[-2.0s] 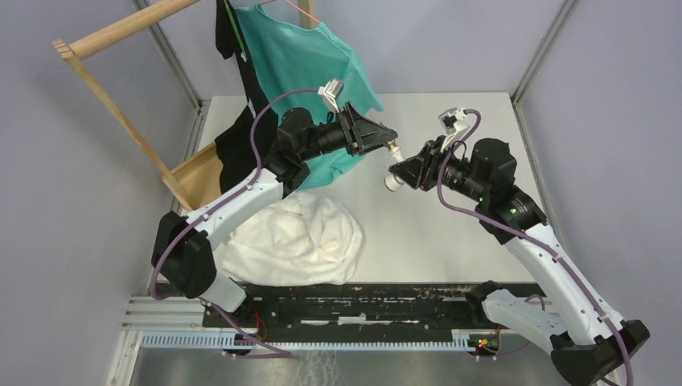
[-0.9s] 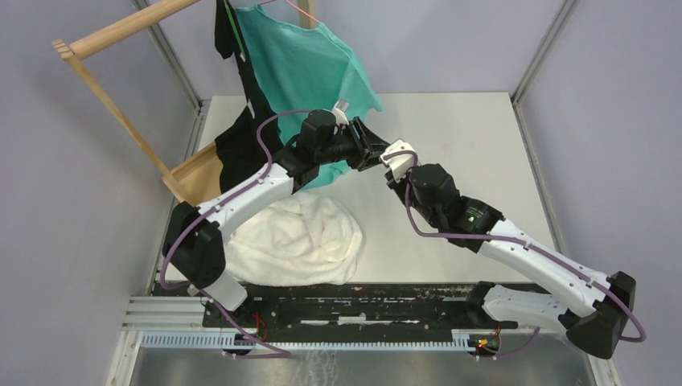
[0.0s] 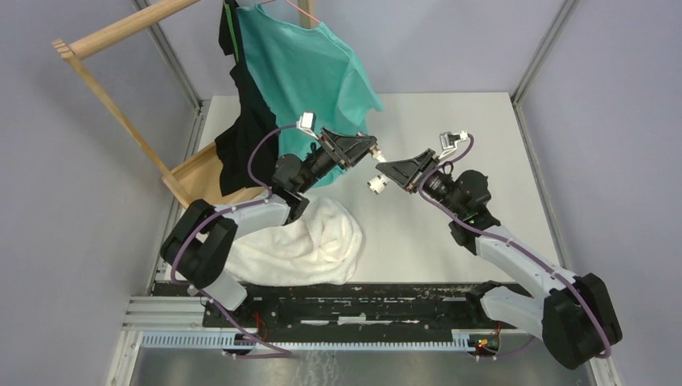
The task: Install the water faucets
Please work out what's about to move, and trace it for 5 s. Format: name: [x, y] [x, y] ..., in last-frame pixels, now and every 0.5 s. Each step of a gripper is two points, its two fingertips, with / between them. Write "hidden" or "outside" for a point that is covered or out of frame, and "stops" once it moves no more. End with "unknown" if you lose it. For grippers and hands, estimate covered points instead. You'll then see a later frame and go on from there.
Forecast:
white plastic faucet: [382, 173] [384, 174] [388, 180] [389, 183] [389, 186] [386, 188] [384, 187] [383, 186] stops
metal pipe fitting: [372, 148] [369, 150] [373, 157] [372, 162] [372, 164] [369, 166] [366, 166] [364, 166] stops
robot's left gripper: [377, 143]/[377, 139] [373, 144]/[373, 141] [376, 151]/[377, 145] [376, 158]/[377, 150] [375, 158]/[376, 150] [370, 162]/[371, 153] [368, 164]/[369, 155] [365, 163]/[366, 154] [362, 165]/[364, 156] stops
robot's right gripper: [379, 163]/[380, 164] [383, 160]/[382, 163] [382, 160]/[382, 171] [380, 164]/[382, 179] [377, 173]/[381, 189] [378, 179]/[380, 195] [378, 180]/[380, 195] [376, 179]/[379, 194] [374, 182]/[377, 197] [374, 176]/[377, 189] [380, 172]/[384, 178]

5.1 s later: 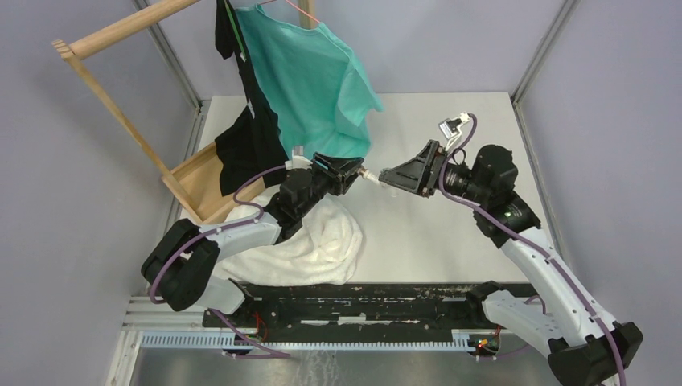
white plastic faucet: [380, 181] [380, 179] [379, 183] [373, 192] [371, 199] [374, 198] [373, 194] [376, 185] [379, 180] [385, 181] [387, 184]
robot's left gripper: [360, 167]/[361, 158] [360, 168]/[361, 159] [362, 170]/[364, 161] [357, 173]/[359, 164] [357, 168]/[358, 160] [366, 172]/[367, 164] [362, 167]/[364, 157] [361, 161]/[363, 151] [361, 162]/[363, 151] [369, 175]/[373, 150] [375, 176]/[377, 163]
robot's right gripper: [381, 174]/[389, 179] [390, 180]/[413, 177] [379, 182]/[391, 180] [376, 179]/[384, 184] [368, 181]/[371, 194] [380, 179]/[396, 187] [396, 193]/[415, 190] [374, 191]/[394, 187] [369, 183]/[374, 183] [378, 186]/[384, 184] [379, 191]/[385, 188]

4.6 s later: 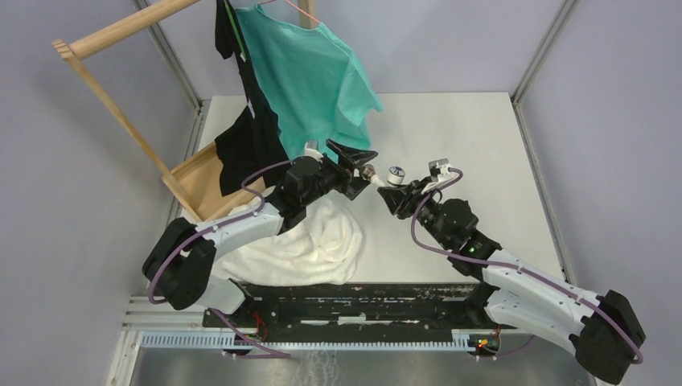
white plastic faucet: [387, 182] [388, 184] [383, 186] [377, 194] [371, 190] [367, 188] hidden [365, 179] [370, 167] [386, 178] [388, 178]
metal pipe fitting: [368, 172] [369, 175] [364, 175] [360, 176] [350, 175] [345, 176] hidden [342, 181] [350, 172] [363, 182] [365, 181]
robot's left gripper: [371, 176]/[375, 153] [376, 175]/[377, 165] [375, 167]/[374, 158] [364, 169]/[364, 160] [353, 178]/[355, 166] [344, 183]/[349, 171] [342, 183]/[347, 171] [343, 184]/[348, 172] [351, 175]/[355, 165] [362, 182]/[367, 178] [364, 179]/[368, 178]
robot's right gripper: [380, 187]/[386, 185] [379, 191]/[385, 189] [375, 189]/[379, 190] [367, 190]/[381, 203] [383, 201]/[410, 183] [368, 222]/[382, 189] [363, 199]/[365, 194] [361, 196]/[361, 196] [381, 184]/[408, 174] [405, 158]/[418, 174] [399, 177]/[405, 198]

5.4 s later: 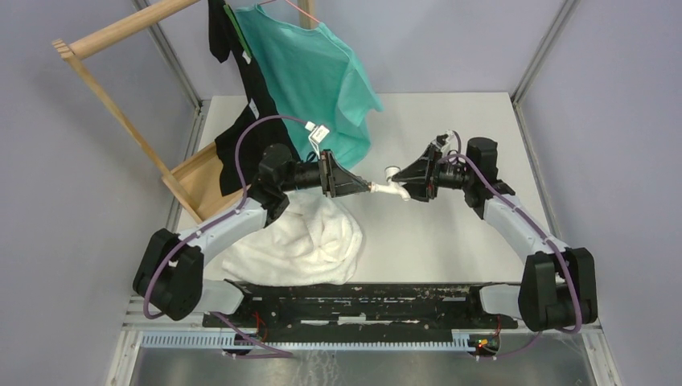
white plastic faucet: [391, 184] [390, 188] [390, 192] [390, 194] [389, 193] [384, 197] [369, 203] [363, 201] [364, 194] [363, 189] [362, 185]
metal pipe fitting: [365, 187] [365, 187] [365, 188] [365, 186] [365, 183] [362, 183] [359, 180] [354, 176] [348, 171] [345, 168] [343, 166]
robot's left gripper: [365, 183]/[368, 186] [362, 181]/[365, 187] [367, 186]/[368, 188] [367, 181]/[369, 176] [366, 186]/[369, 179] [365, 185]/[368, 178] [363, 179]/[365, 175] [363, 174]/[364, 171] [353, 161]/[354, 157] [350, 164]/[352, 156] [349, 165]/[352, 156]
robot's right gripper: [393, 178]/[395, 190] [391, 175]/[388, 189] [403, 173]/[422, 186] [407, 202]/[431, 184] [387, 206]/[405, 181] [385, 198]/[389, 193] [356, 206]/[358, 207] [362, 201]/[362, 205] [372, 174]/[366, 193] [406, 201]/[429, 195] [402, 218]/[425, 191]

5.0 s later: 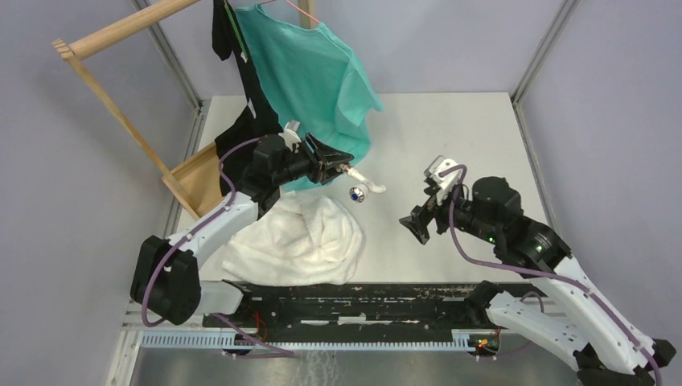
white plastic faucet: [362, 184] [362, 186] [363, 184] [367, 172] [367, 176] [366, 184] [364, 185] [361, 187] [354, 188] [347, 189] [350, 192]
robot's right gripper: [400, 218]/[423, 190] [373, 211]/[390, 178] [368, 188]/[372, 183] [364, 183]/[369, 181] [378, 170]/[387, 187] [385, 197]/[411, 174] [356, 214]/[372, 185] [369, 189]/[371, 187] [363, 190]/[366, 188] [351, 181]/[351, 186] [379, 181]/[403, 170]

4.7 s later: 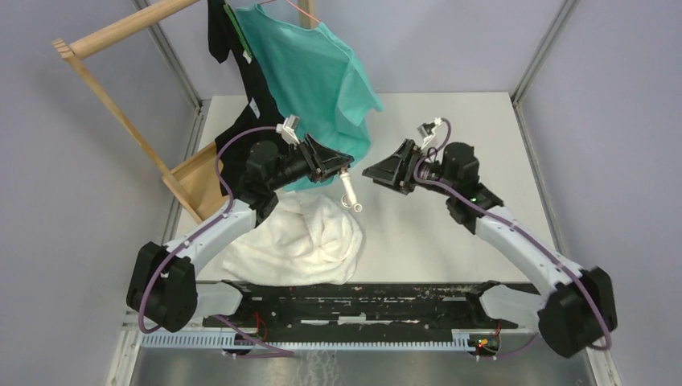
white plastic faucet: [350, 193] [350, 192] [350, 193] [349, 191] [351, 194] [369, 197] [381, 201] [383, 202] [387, 201] stops
metal pipe fitting: [342, 170] [341, 168] [342, 173] [340, 172] [340, 172] [353, 173] [362, 179] [364, 181] [367, 184] stops
robot's left gripper: [348, 162]/[352, 157] [346, 162]/[349, 155] [346, 168]/[350, 161] [345, 166]/[348, 158] [342, 167]/[346, 159] [347, 170]/[357, 154] [349, 180]/[361, 166] [359, 186]/[370, 172] [358, 193]/[369, 179] [352, 192]/[364, 181] [328, 179]/[344, 176]
robot's right gripper: [364, 172]/[374, 179] [379, 200]/[405, 183] [350, 203]/[376, 188] [346, 198]/[360, 192] [349, 194]/[354, 192] [373, 198]/[379, 194] [383, 202]/[389, 198] [383, 201]/[389, 196] [385, 200]/[391, 196] [385, 199]/[390, 196] [392, 186]/[396, 185]

